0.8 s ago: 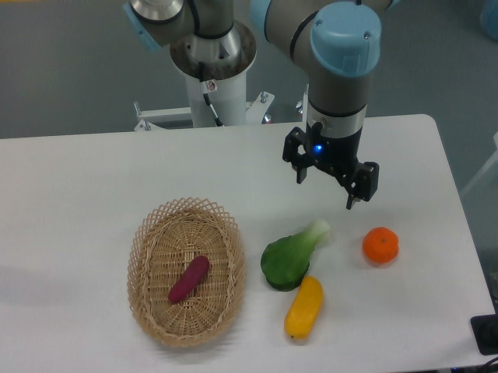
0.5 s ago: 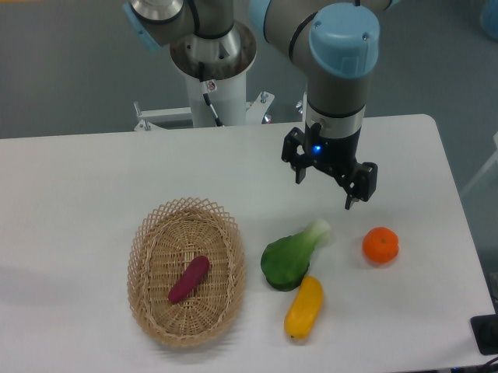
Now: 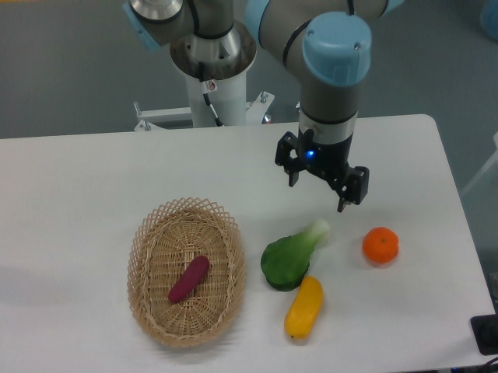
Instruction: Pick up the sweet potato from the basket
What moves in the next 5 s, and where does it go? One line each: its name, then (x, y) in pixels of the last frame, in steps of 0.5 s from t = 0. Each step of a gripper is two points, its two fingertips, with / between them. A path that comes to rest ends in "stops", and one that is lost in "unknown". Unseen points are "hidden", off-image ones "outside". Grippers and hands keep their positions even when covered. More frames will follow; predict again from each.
purple sweet potato: (189, 279) (189, 279) (189, 279) (189, 279) (189, 279) (189, 279) (190, 279) (190, 280) (208, 273) (264, 239) (313, 205)
gripper: (342, 206)/(297, 183) (309, 224)/(264, 206) (265, 252)/(223, 237) (225, 276)/(187, 257) (211, 281)/(175, 261) (208, 286)/(173, 267) (202, 285)/(181, 274) (199, 285)/(183, 275) (210, 281)/(193, 271) (269, 247)/(251, 237) (342, 199)/(324, 187)

